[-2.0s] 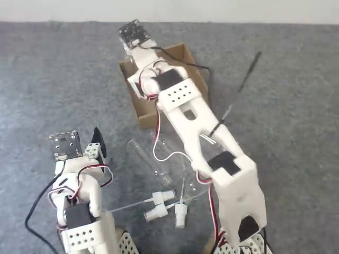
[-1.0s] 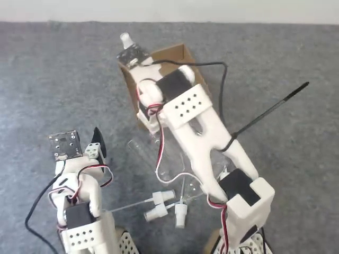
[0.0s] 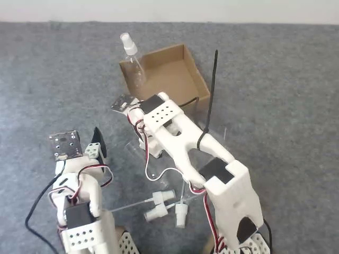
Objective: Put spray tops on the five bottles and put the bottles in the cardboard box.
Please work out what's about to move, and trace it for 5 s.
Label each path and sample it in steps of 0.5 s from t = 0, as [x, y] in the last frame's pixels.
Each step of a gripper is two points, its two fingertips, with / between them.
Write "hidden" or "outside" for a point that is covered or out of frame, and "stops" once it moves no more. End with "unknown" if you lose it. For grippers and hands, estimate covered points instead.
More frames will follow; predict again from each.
clear plastic bottle: [169, 152] [169, 152] [170, 151] [171, 150] hidden [208, 142] [230, 132] [237, 129] [240, 128] [248, 126] [248, 126]
left gripper: [74, 131]/[96, 126] [74, 131]/[96, 126] [74, 131]/[96, 126] [74, 131]/[96, 126] [74, 131]/[96, 126] [75, 130]/[98, 126] [88, 129]/[109, 129] [121, 144]/[140, 152] [143, 170]/[159, 183] [150, 184]/[161, 200] [154, 187]/[162, 203]
right gripper: [157, 157]/[176, 142] [159, 159]/[174, 146] [157, 153]/[173, 139] [157, 147]/[173, 133] [167, 141]/[186, 126] [193, 137]/[216, 126] [215, 120]/[243, 120] [225, 113]/[252, 120] [229, 112]/[256, 119] [238, 110]/[264, 119] [238, 110]/[264, 119]

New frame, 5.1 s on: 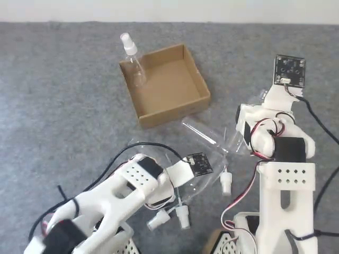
clear plastic bottle: [248, 126] [248, 126] [248, 126] [240, 127] [218, 130] [198, 134] [195, 134] [190, 138] [183, 142] [173, 147] [162, 153]
white spray top with tube: hidden hidden hidden hidden hidden [104, 110] [99, 94] [84, 92] [67, 94] [74, 97] [82, 99]
left gripper: [155, 187]/[163, 204] [156, 189]/[159, 196] [149, 171]/[153, 178] [135, 151]/[141, 157] [114, 126]/[125, 129] [98, 101]/[115, 100] [90, 85]/[108, 82] [74, 84]/[92, 79] [56, 88]/[73, 80] [64, 90]/[81, 83] [72, 93]/[89, 86]
right gripper: [238, 110]/[264, 119] [238, 110]/[264, 119] [238, 110]/[264, 119] [229, 111]/[256, 117] [205, 116]/[234, 116] [183, 124]/[212, 117] [177, 125]/[207, 117] [171, 131]/[198, 119] [165, 138]/[190, 122] [154, 144]/[175, 125] [143, 151]/[160, 128]

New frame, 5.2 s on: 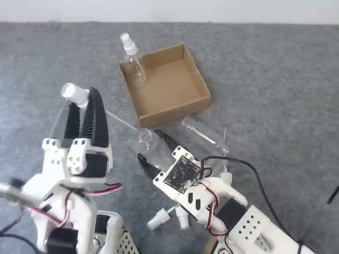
clear plastic bottle: [158, 155] [158, 155] [158, 155] [158, 156] [157, 156] [157, 156] [158, 156] [160, 157] [161, 157] [165, 151] [167, 128]
white spray top with tube: [85, 101] [105, 104] [124, 108] [144, 136] [144, 135] [144, 135] [148, 139] [154, 144] [157, 146] [164, 140] [172, 121]
left gripper: [75, 94]/[93, 87] [95, 97]/[115, 93] [113, 99]/[135, 99] [117, 101]/[146, 103] [76, 96]/[106, 92] [87, 105]/[112, 100] [94, 109]/[118, 105] [99, 112]/[124, 110] [75, 115]/[100, 110] [63, 123]/[87, 116] [70, 130]/[92, 125]
right gripper: [138, 153]/[155, 130] [138, 153]/[154, 129] [138, 153]/[154, 130] [139, 155]/[155, 131] [139, 155]/[155, 132] [139, 155]/[155, 132] [139, 155]/[155, 132] [139, 155]/[155, 132] [140, 156]/[156, 133] [147, 148]/[165, 127] [152, 128]/[174, 107]

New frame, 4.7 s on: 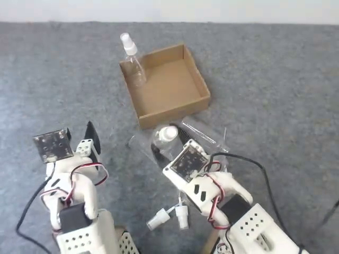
clear plastic bottle: [168, 146] [166, 116] [156, 98] hidden hidden hidden hidden hidden hidden hidden hidden
white spray top with tube: [168, 135] [175, 111] [155, 75] [141, 55] hidden hidden hidden hidden [149, 63] [149, 63] hidden
left gripper: [67, 128]/[90, 121] [71, 132]/[94, 128] stops
right gripper: [151, 143]/[171, 123] [153, 119]/[176, 96] [135, 92]/[161, 71] [129, 79]/[152, 62] [134, 80]/[155, 66] [135, 84]/[155, 70] [134, 84]/[154, 71] [134, 85]/[154, 72] [136, 87]/[156, 74] [135, 89]/[159, 73] [140, 93]/[165, 76]

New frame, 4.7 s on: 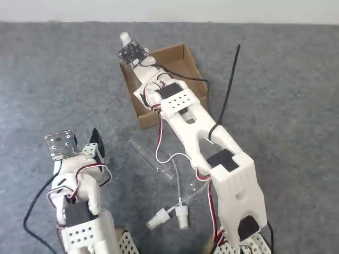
clear plastic bottle: [204, 137] [204, 137] [204, 137] [204, 137] [204, 137] [204, 137] [206, 135] [208, 132] [214, 128] [236, 125] [256, 135]
right gripper: [135, 90]/[160, 73] [143, 95]/[168, 78] [150, 99]/[175, 83] [165, 113]/[189, 97] [180, 126]/[202, 111] [193, 140]/[213, 124] [197, 144]/[213, 127] [201, 140]/[215, 123] [207, 135]/[222, 119] [227, 125]/[246, 117] [249, 126]/[268, 134]

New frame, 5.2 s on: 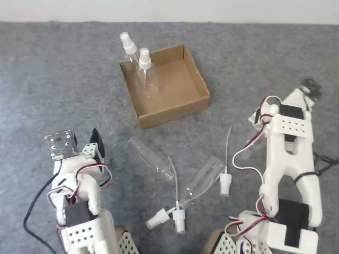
clear plastic bottle: [263, 138] [273, 142] [273, 146] [270, 150] [267, 148] [261, 144] [254, 140] stops
right gripper: [257, 127]/[274, 141] [268, 130]/[275, 150] [266, 129]/[268, 158] [267, 129]/[269, 161] [266, 126]/[272, 157] [260, 126]/[276, 143] [253, 126]/[281, 130] [253, 138]/[270, 123] [253, 150]/[256, 121] [249, 153]/[251, 126] [248, 151]/[250, 128]

